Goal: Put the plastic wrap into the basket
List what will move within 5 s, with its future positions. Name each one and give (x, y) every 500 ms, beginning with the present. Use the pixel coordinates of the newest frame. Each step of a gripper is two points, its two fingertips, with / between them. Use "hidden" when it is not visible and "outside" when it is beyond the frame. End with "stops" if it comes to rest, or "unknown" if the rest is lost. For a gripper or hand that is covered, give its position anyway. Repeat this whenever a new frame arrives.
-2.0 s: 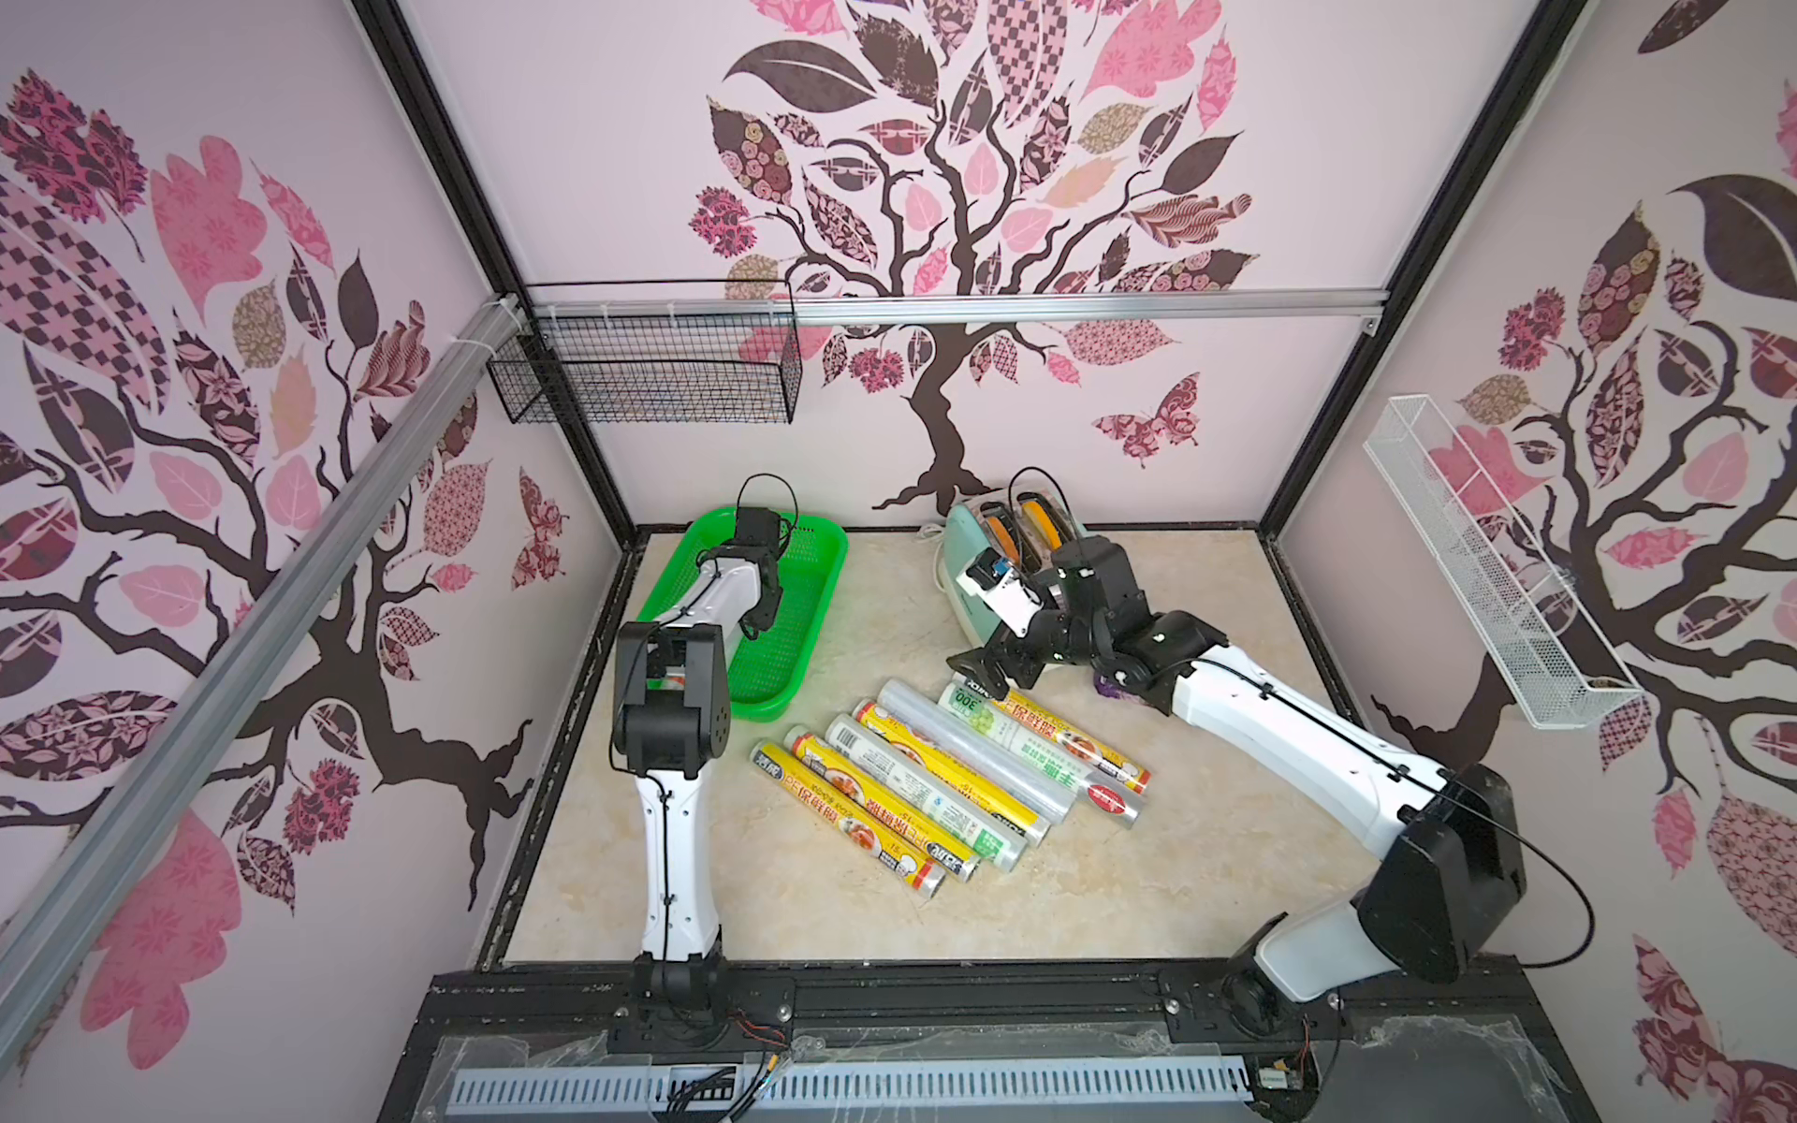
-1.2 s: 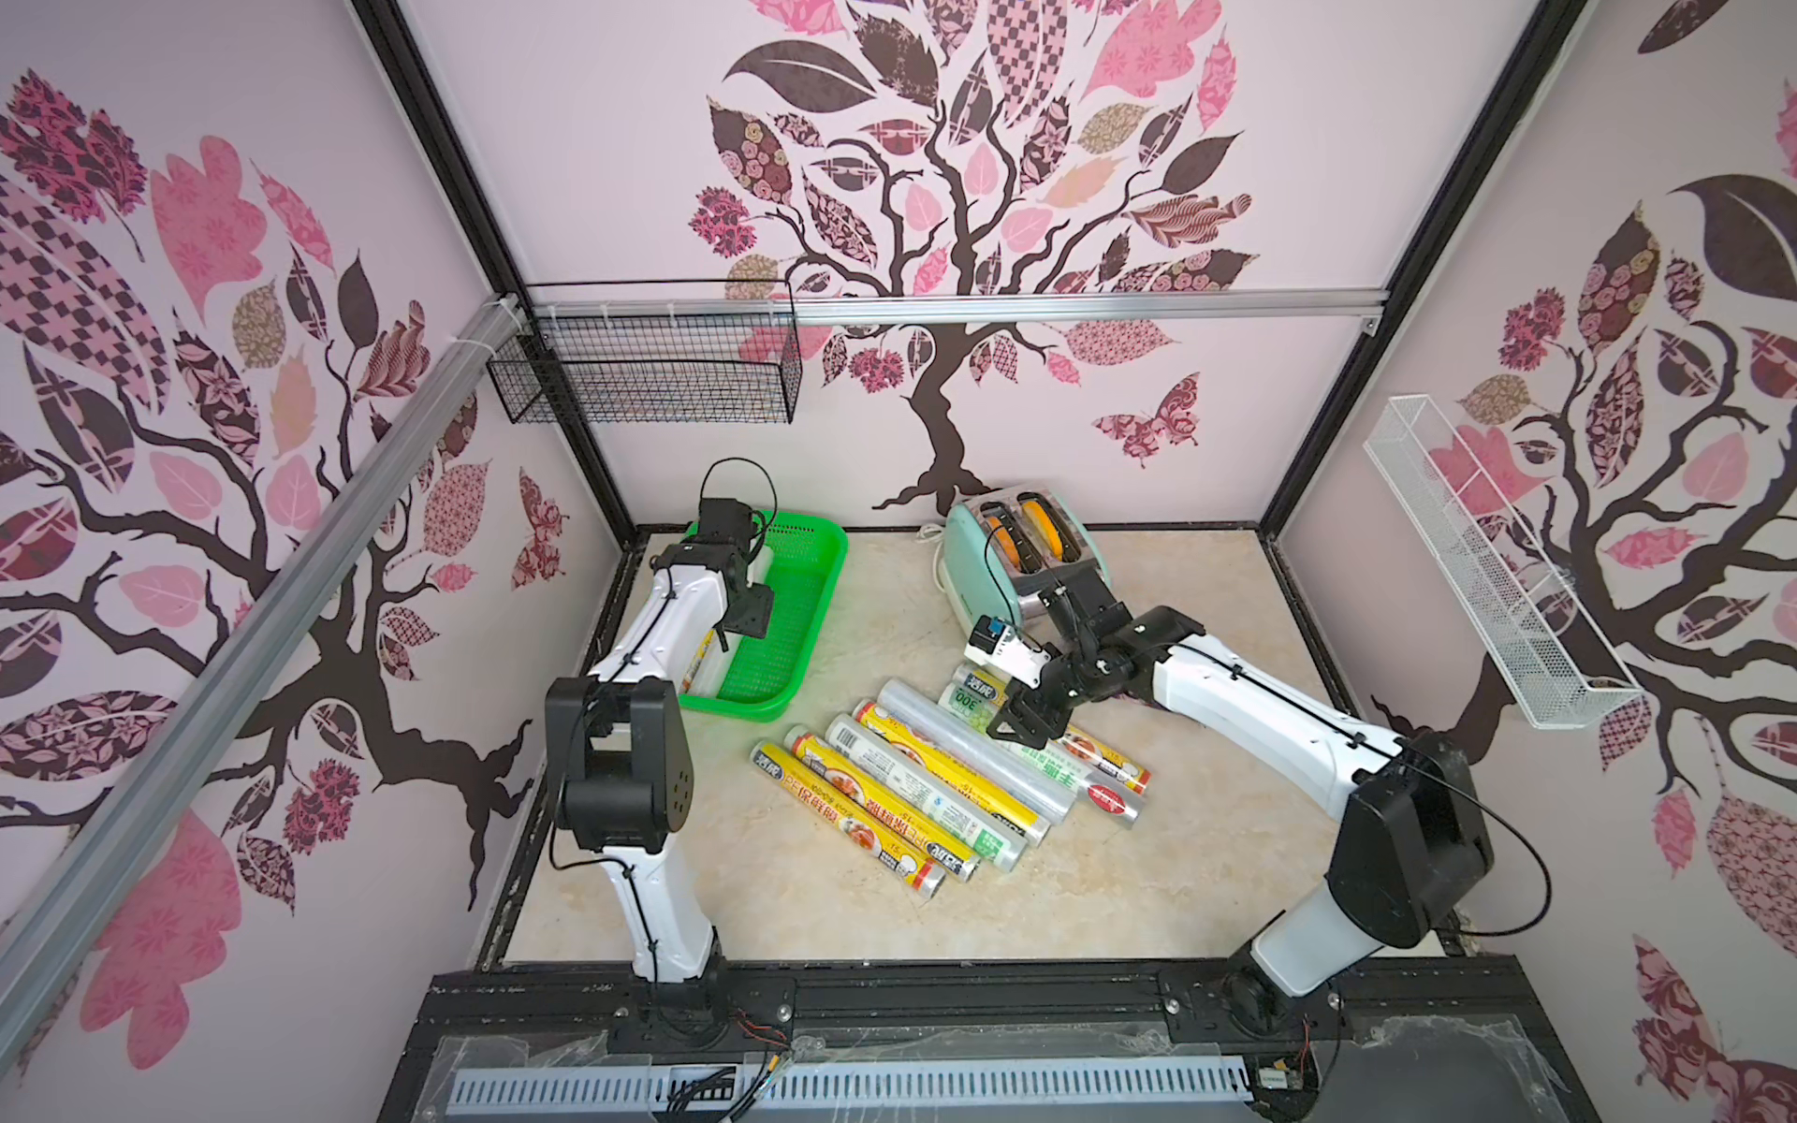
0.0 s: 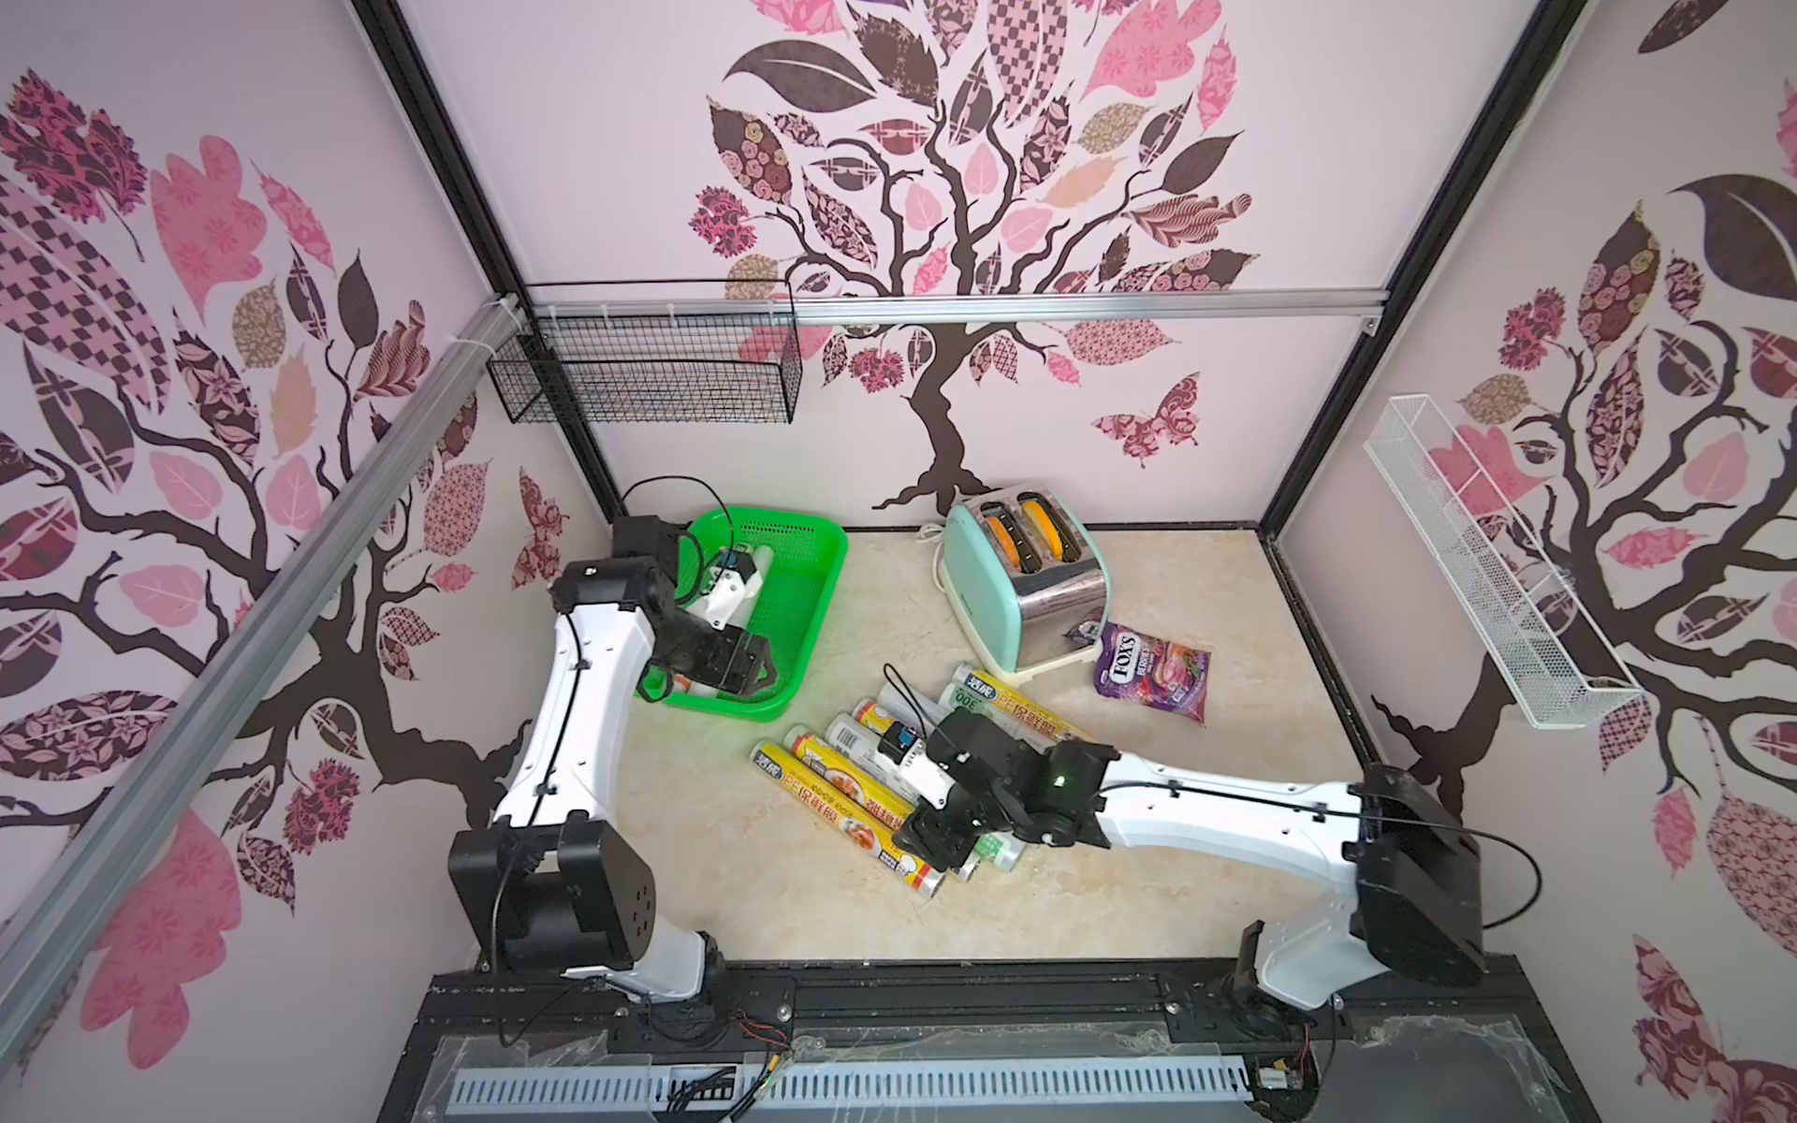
yellow plastic wrap roll: (845, 817) (845, 817) (843, 825) (845, 831) (874, 831) (855, 750) (792, 659) (766, 630) (765, 624) stops
robot's left gripper: (719, 662)/(771, 678) (695, 701)/(749, 707) (700, 723)/(754, 728) (695, 713)/(751, 717) (692, 677)/(749, 680) (711, 650)/(763, 645) (739, 629)/(778, 608) (766, 633)/(800, 614) stops
robot's right gripper: (896, 841)/(922, 802) (862, 857)/(890, 829) (861, 876)/(890, 848) (866, 876)/(885, 854) (903, 889)/(921, 865) (870, 819)/(891, 800) (786, 714)/(809, 704) (751, 692)/(773, 685) (749, 671)/(776, 667) (786, 694)/(822, 678) (856, 761)/(899, 695)

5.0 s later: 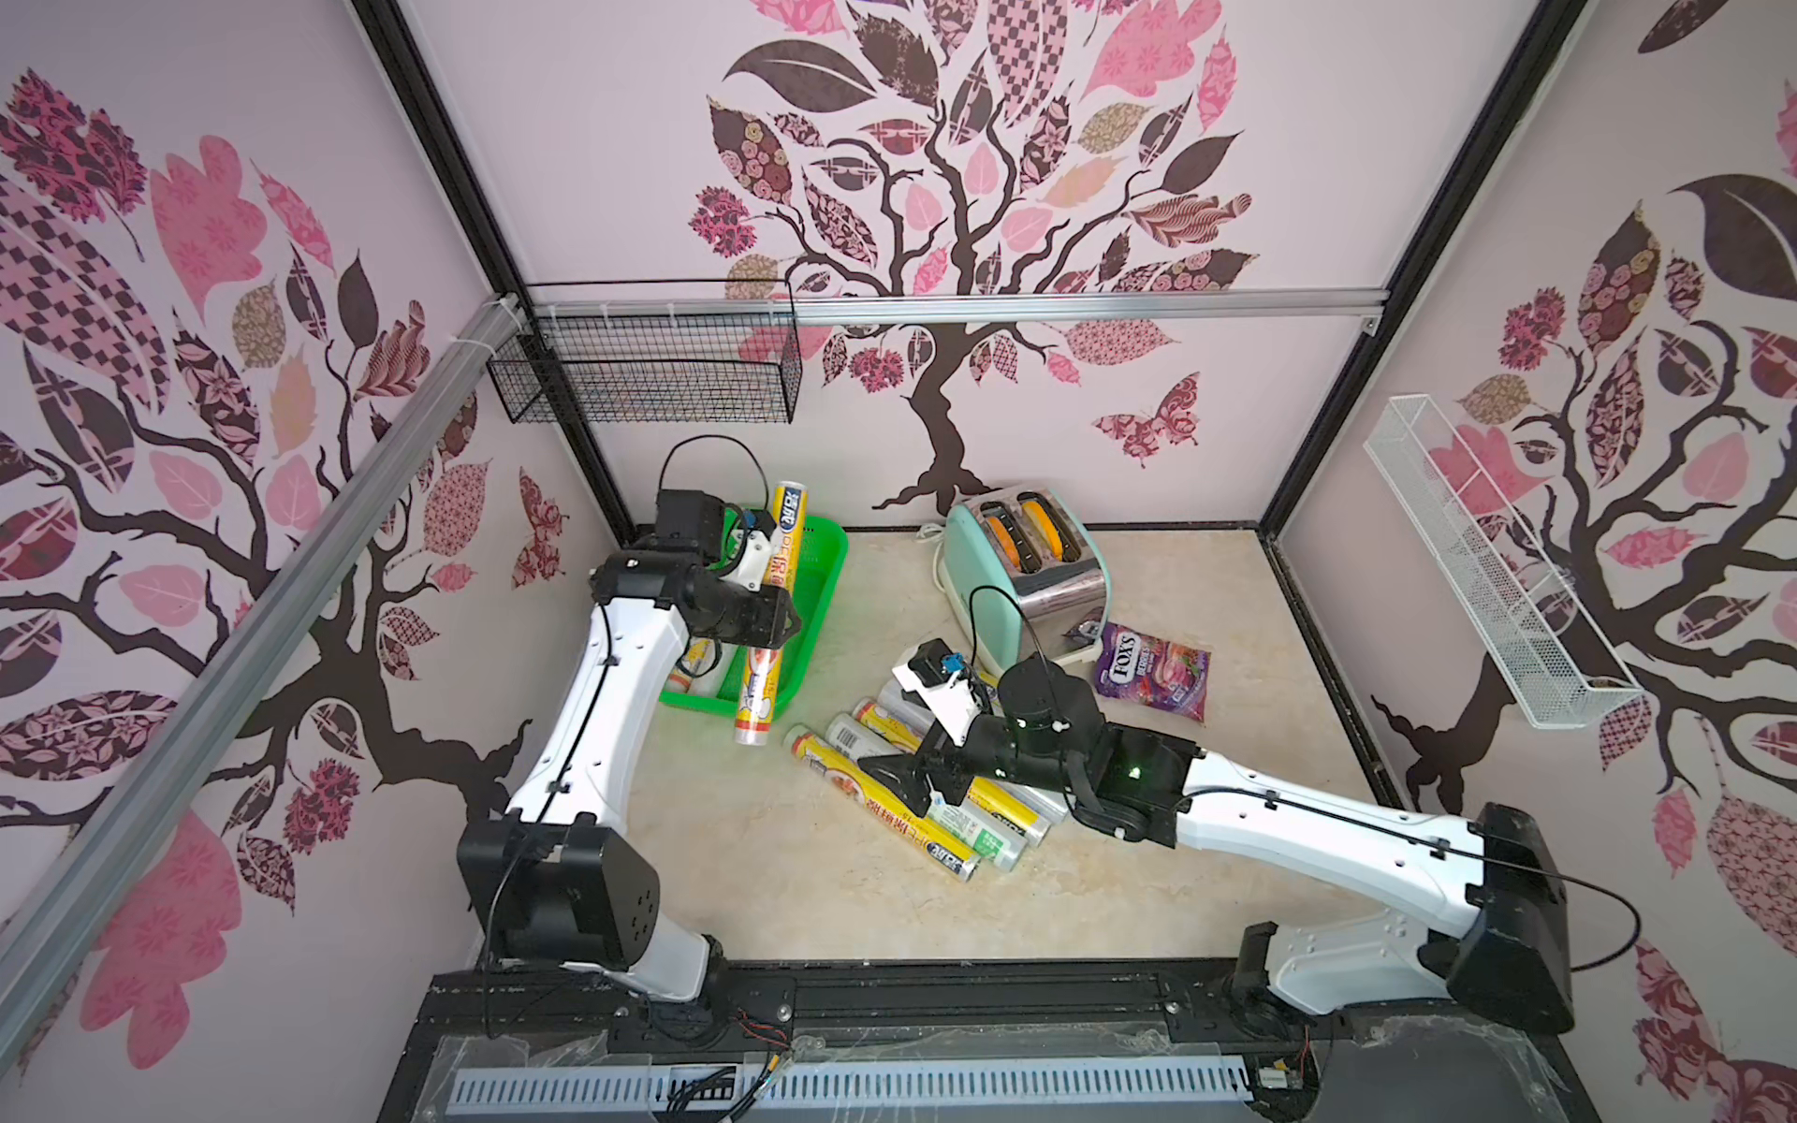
robot's left gripper: (768, 622)/(795, 625) (753, 599)/(780, 605) (759, 584)/(784, 591) (758, 618)/(784, 626) (737, 630)/(767, 641) (727, 624)/(753, 635) (709, 591)/(750, 598) (671, 635)/(744, 642) (680, 665)/(753, 671) (684, 664)/(757, 668) (711, 616)/(781, 617)
robot's right gripper: (860, 762)/(904, 695) (899, 740)/(952, 675) (920, 712)/(977, 655) (937, 711)/(994, 657) (943, 708)/(1001, 656) (945, 712)/(1003, 659) (913, 782)/(944, 737) (894, 824)/(925, 792) (882, 853)/(910, 823) (876, 844)/(896, 824) (885, 822)/(904, 801)

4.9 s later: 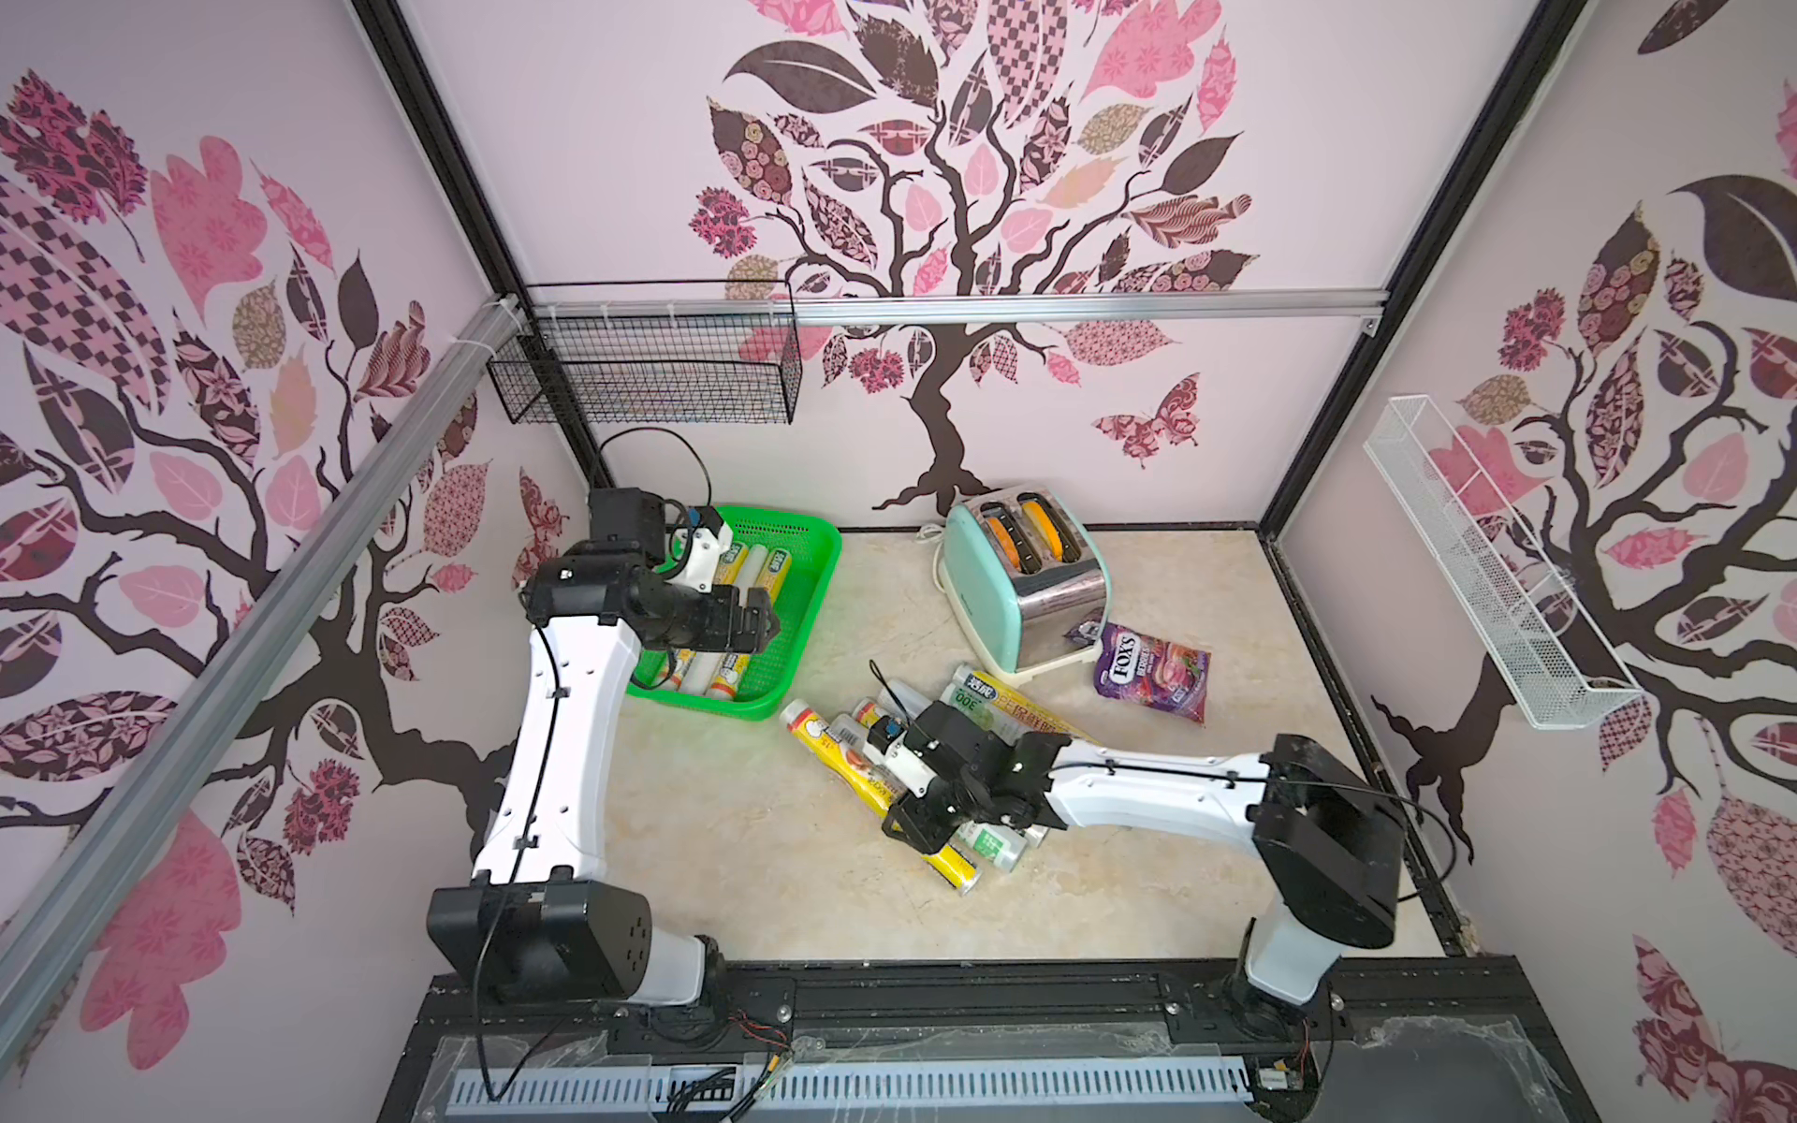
yellow plastic wrap roll: (882, 795) (892, 681) (875, 603) (850, 582) (850, 572) (853, 574) (845, 582) (824, 588) (786, 584) (776, 594) (778, 608)
robot's left gripper: (704, 625)/(776, 627) (754, 584)/(812, 573) (817, 578)/(867, 569) (844, 577)/(879, 568) (856, 585)/(880, 580) (855, 585)/(874, 582) (848, 597)/(869, 596) (819, 594)/(844, 596) (772, 591)/(799, 596) (760, 592)/(786, 599) (764, 612)/(789, 618)
robot's right gripper: (886, 830)/(905, 809) (887, 723)/(909, 709) (858, 642)/(879, 633) (828, 619)/(847, 616) (833, 605)/(850, 605) (824, 606)/(844, 608) (834, 637)/(869, 632) (864, 648)/(912, 621) (886, 683)/(935, 651) (895, 707)/(948, 663) (923, 715)/(980, 672)

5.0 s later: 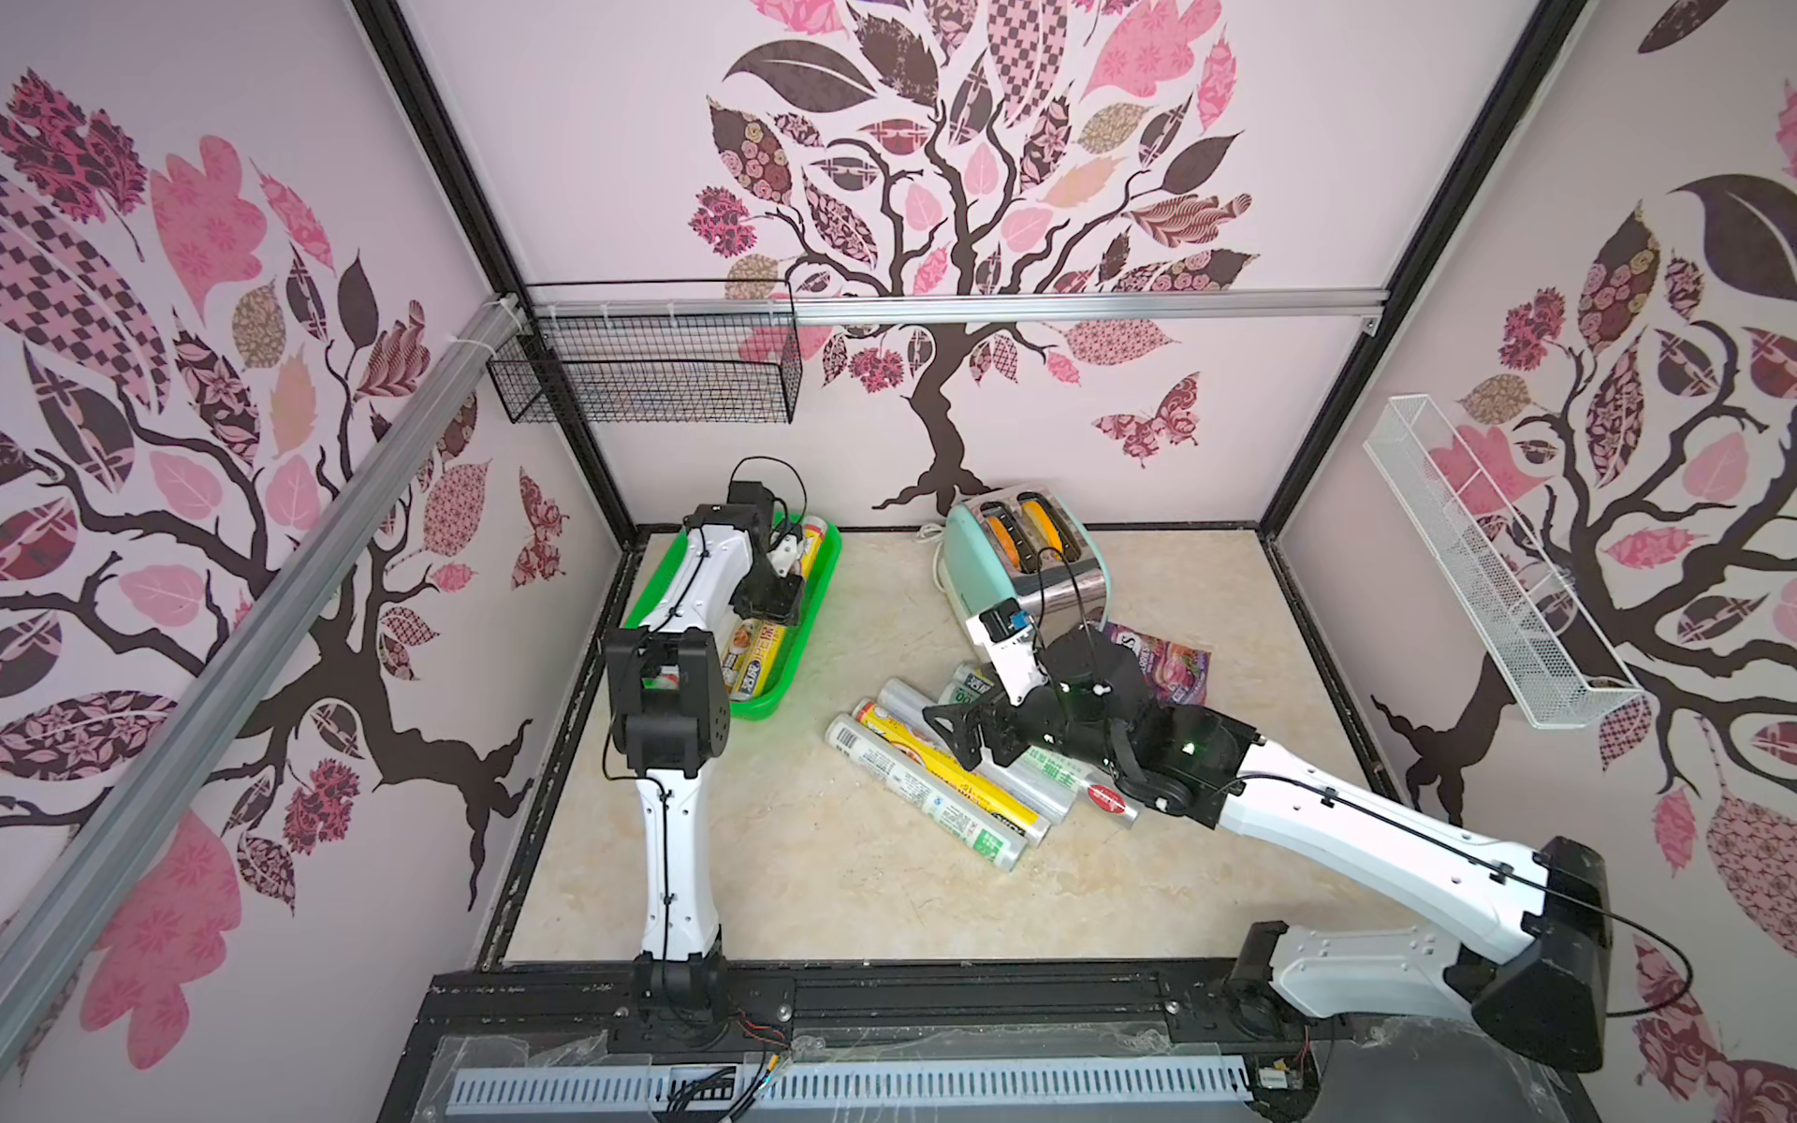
green plastic basket: (730, 612) (726, 610) (728, 611) (742, 615) (761, 623) stops
yellow plastic wrap roll: (750, 623) (746, 623) (746, 623) (760, 625) (781, 629) stops
yellow plastic wrap roll: (778, 609) (778, 619) (776, 623) (788, 625) (809, 629) stops
white and green plastic wrap roll: (924, 792) (924, 792) (924, 792) (924, 792) (922, 795) (927, 808) (937, 826) (937, 804) (922, 721) (890, 656) (869, 634)
clear plastic wrap roll: hidden hidden (724, 620) (736, 624) (756, 631) stops
robot's left gripper: (765, 614)/(789, 620) (757, 627)/(788, 634) (742, 625)/(777, 633) (753, 650)/(795, 657) (804, 684)/(841, 689) (758, 666)/(797, 663) (702, 700)/(752, 698) (708, 698)/(759, 693) (747, 648)/(790, 627) (824, 620)/(867, 617) (855, 626)/(897, 628)
robot's right gripper: (924, 714)/(981, 671) (926, 713)/(984, 672) (922, 722)/(983, 684) (919, 786)/(971, 749) (925, 819)/(965, 790) (923, 842)/(956, 816) (918, 851)/(940, 824) (951, 867)/(974, 842) (916, 770)/(941, 752) (863, 687)/(891, 679) (834, 656)/(861, 650)

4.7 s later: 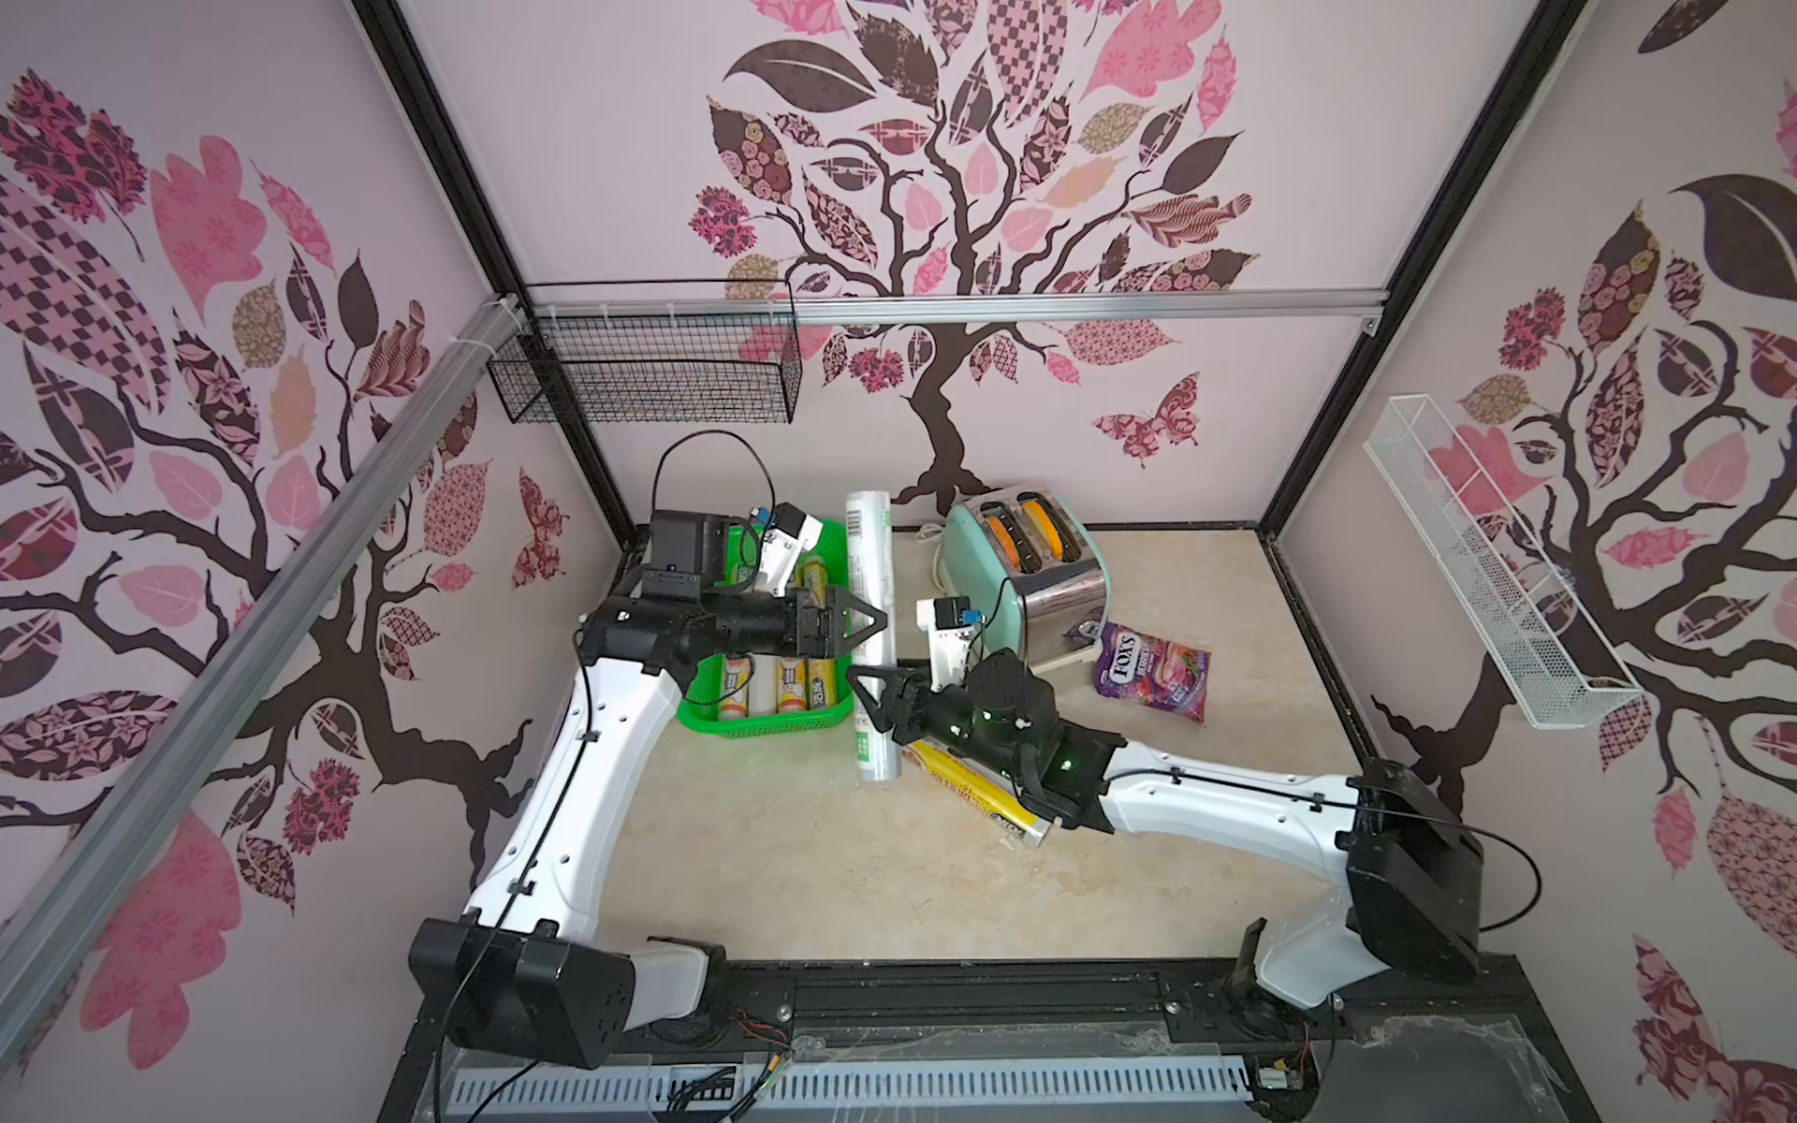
white and green plastic wrap roll: (873, 634) (865, 633) (858, 632) (822, 633) (774, 628) (752, 619) (735, 622) (723, 630) stops
robot's left gripper: (837, 621)/(884, 621) (861, 625)/(896, 624) (863, 625)/(889, 624) (817, 632)/(847, 630) (761, 640)/(795, 642) (745, 616)/(779, 617) (714, 607)/(749, 606) (699, 621)/(738, 621) (695, 630)/(734, 629) (693, 639)/(729, 637) (668, 611)/(723, 608)
robot's right gripper: (848, 671)/(875, 664) (833, 653)/(860, 648) (827, 653)/(861, 645) (837, 695)/(878, 673) (865, 747)/(915, 702) (867, 746)/(918, 693) (876, 734)/(929, 676) (884, 726)/(940, 668) (894, 721)/(952, 664) (906, 730)/(962, 680) (943, 776)/(983, 740)

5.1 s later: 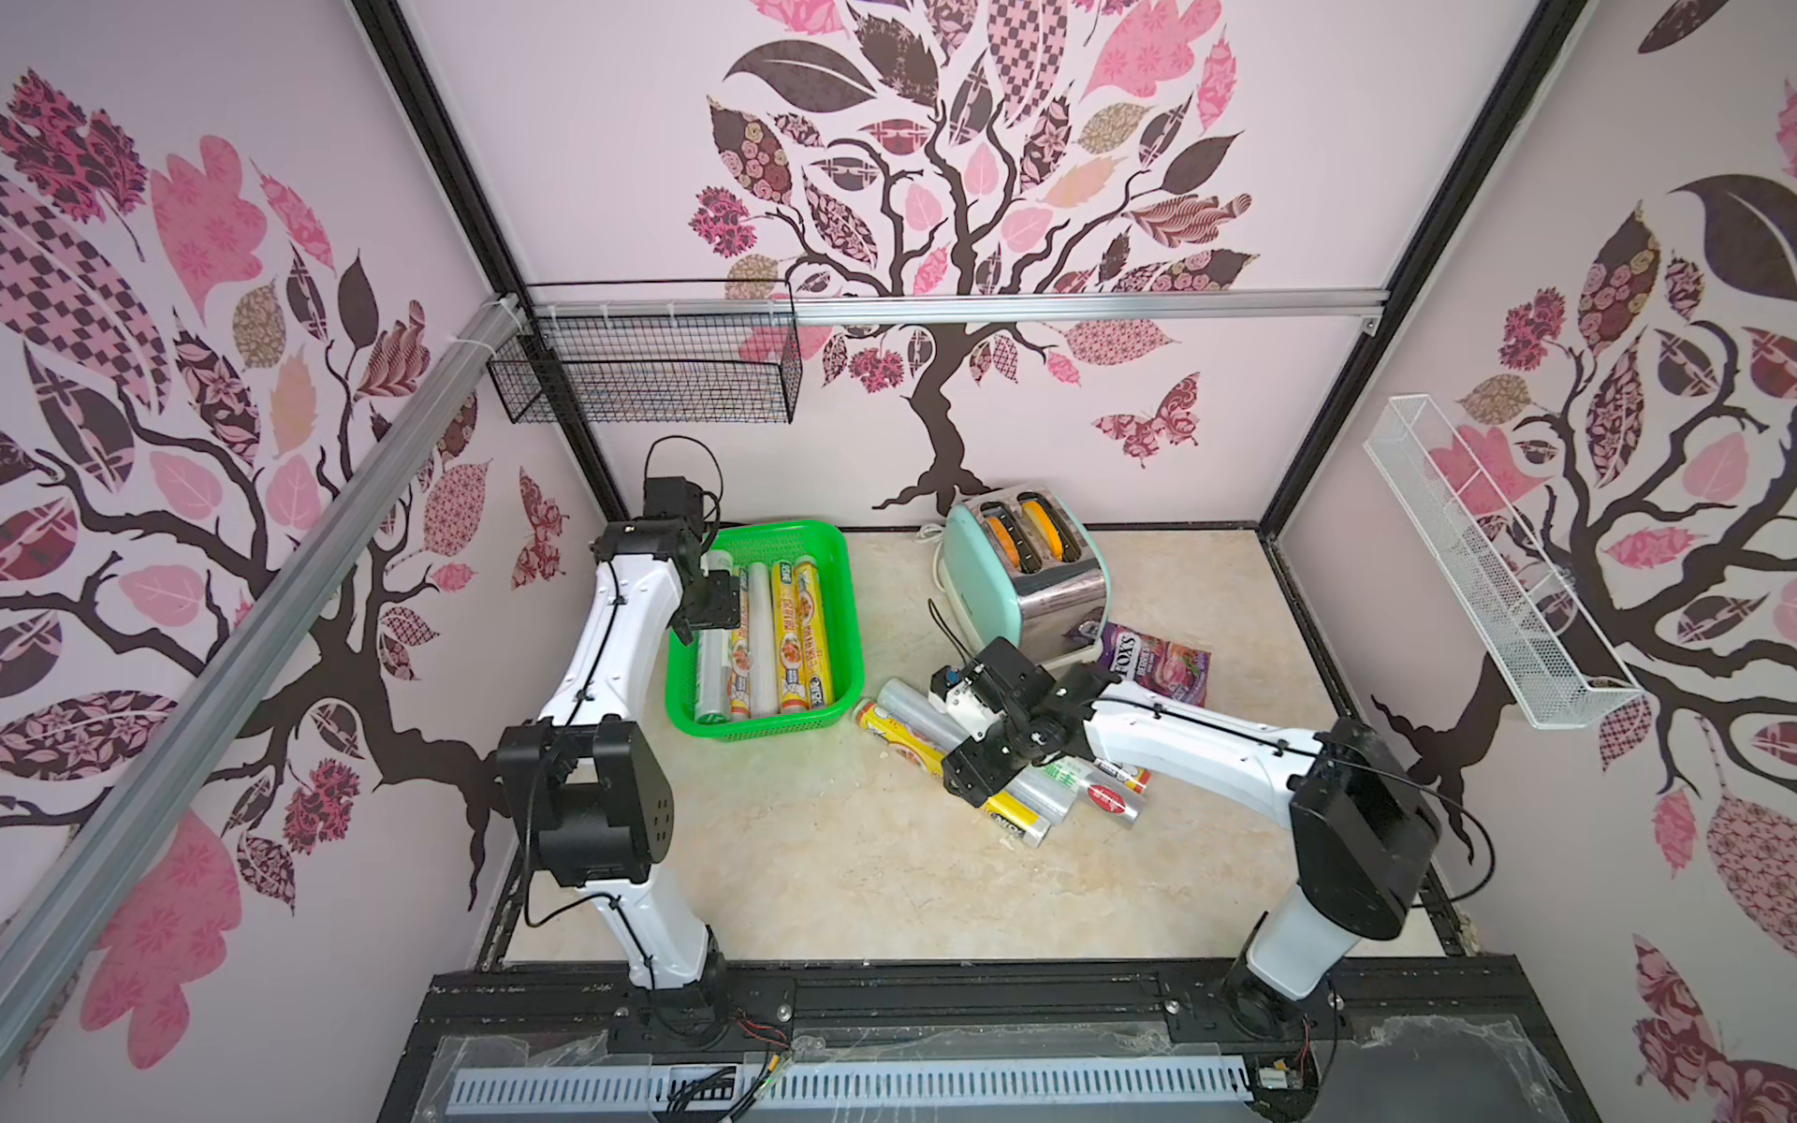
yellow plastic wrap roll: (952, 772) (947, 778) (940, 787) (963, 821) (970, 777) (948, 698) (881, 647) (827, 631) (816, 631) (810, 631) (790, 620)
robot's left gripper: (666, 620)/(724, 617) (659, 665)/(725, 668) (664, 686)/(731, 692) (688, 731)/(752, 738) (716, 722)/(774, 727) (737, 667)/(802, 668) (784, 647)/(830, 648) (810, 638)/(839, 639) (833, 637)/(846, 638) (829, 639)/(846, 638) (790, 632)/(815, 627)
robot's right gripper: (948, 787)/(987, 752) (956, 815)/(991, 785) (953, 835)/(979, 804) (981, 868)/(1001, 846) (975, 831)/(996, 815) (946, 753)/(966, 740) (855, 696)/(873, 687) (799, 703)/(814, 695) (785, 694)/(799, 687) (805, 709)/(832, 696) (886, 761)/(937, 722)

